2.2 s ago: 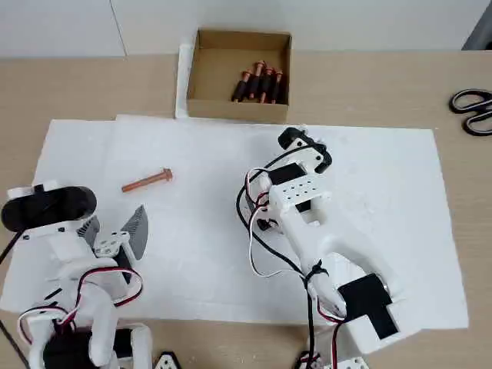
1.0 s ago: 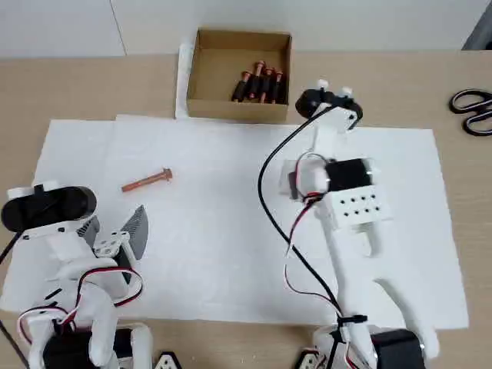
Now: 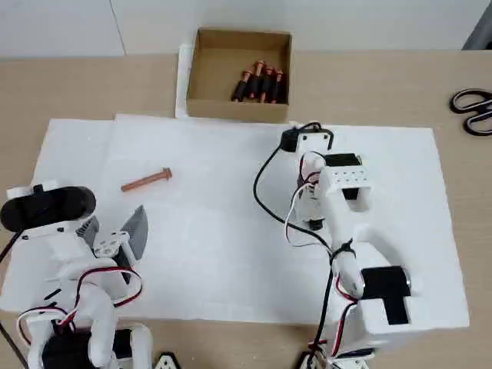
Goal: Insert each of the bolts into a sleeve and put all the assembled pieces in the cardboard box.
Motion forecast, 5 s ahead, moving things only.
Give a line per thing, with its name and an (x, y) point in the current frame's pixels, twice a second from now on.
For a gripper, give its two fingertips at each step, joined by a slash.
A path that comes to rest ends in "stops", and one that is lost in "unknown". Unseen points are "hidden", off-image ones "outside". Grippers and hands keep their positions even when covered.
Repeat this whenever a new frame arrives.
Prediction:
copper-colored bolt: (148, 181) (148, 181) (148, 181) (148, 181) (148, 181) (148, 181) (148, 181) hidden hidden (121, 149) (132, 155)
left gripper: (95, 215)/(142, 204) (96, 215)/(143, 204) (90, 216)/(142, 208) (71, 181)/(138, 175) (97, 178)/(147, 180) (123, 174)/(156, 186) (145, 168)/(163, 187) (145, 156)/(159, 169) (146, 145)/(155, 151) (114, 145)/(130, 147) (123, 150)/(141, 150)
right gripper: (302, 195)/(323, 192) (303, 195)/(316, 193) (306, 192)/(319, 190) (311, 191)/(324, 188) (311, 191)/(324, 188) (311, 191)/(324, 188) (311, 191)/(324, 188) (311, 191)/(324, 188) (311, 191)/(324, 188) (318, 187)/(334, 184) (327, 191)/(345, 185)

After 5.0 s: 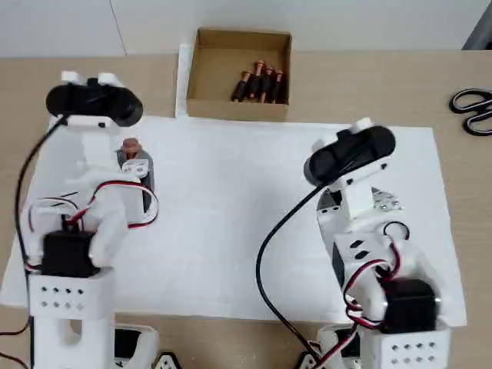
copper-colored bolt: (132, 155) (164, 151) (189, 151) (222, 157) (235, 161) (236, 162) (240, 167) (243, 176) (245, 188) (246, 199) (249, 205)
black sleeve: hidden (289, 193) (283, 197) (266, 206) (263, 207) (257, 211) stops
left gripper: (123, 150)/(141, 150) (156, 145)/(171, 142) (181, 143)/(196, 140) (214, 150)/(230, 148) (226, 154)/(244, 153) (227, 155)/(246, 154) (231, 160)/(250, 160) (234, 169)/(253, 169) (236, 182)/(254, 184) (238, 194)/(254, 197) (240, 201)/(258, 210)
right gripper: (327, 191)/(345, 185) (289, 195)/(306, 188) (272, 197)/(292, 192) (255, 206)/(274, 199) (253, 208)/(271, 201) (246, 214)/(264, 205) (245, 217)/(263, 207) stops

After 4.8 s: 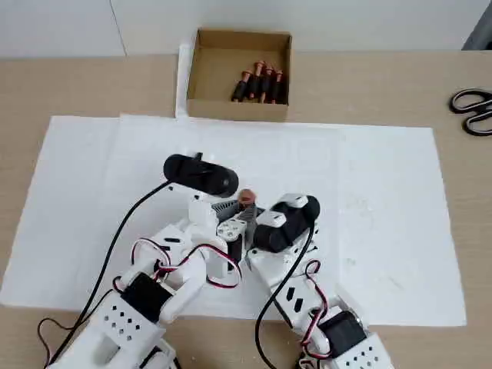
copper-colored bolt: (247, 204) (253, 206) (258, 211) (290, 201) (309, 195) hidden hidden (216, 65) (218, 72) hidden hidden
black sleeve: (255, 214) (254, 213) (256, 217) (288, 209) (307, 204) hidden hidden hidden hidden hidden hidden
left gripper: (238, 200)/(254, 204) (243, 204)/(264, 218) (205, 192)/(254, 198) (120, 202)/(169, 194) (69, 209)/(119, 194) (70, 212)/(121, 197) (70, 215)/(123, 201) (71, 216)/(124, 203) (76, 222)/(127, 210) (77, 223)/(128, 212) (73, 216)/(127, 204)
right gripper: (245, 218)/(264, 209) (245, 218)/(264, 208) (243, 223)/(264, 210) (277, 211)/(297, 203) (284, 176)/(304, 170) (254, 105)/(272, 99) (228, 49)/(245, 43) (208, 73)/(226, 66) (205, 78)/(230, 69) (202, 62)/(233, 49) (248, 41)/(297, 32)

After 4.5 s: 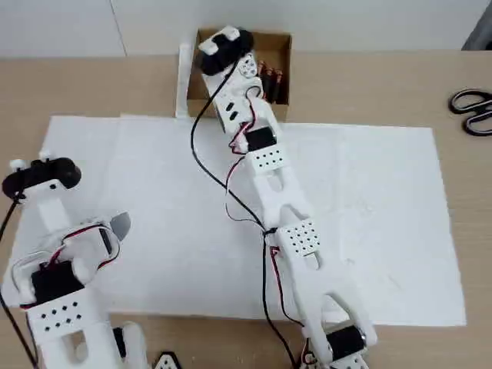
left gripper: (77, 223)/(128, 212) (73, 216)/(127, 204) (69, 209)/(127, 196) (67, 206)/(127, 192) (72, 206)/(130, 193) (83, 207)/(135, 195) (93, 216)/(141, 205) (97, 224)/(144, 214) stops
right gripper: (202, 62)/(233, 49) (248, 41)/(297, 32) (294, 20)/(361, 14) (338, 60)/(410, 48) (352, 170)/(408, 151) (343, 220)/(384, 211) (347, 222)/(389, 219) (343, 226)/(388, 223) (343, 228)/(385, 226) stops

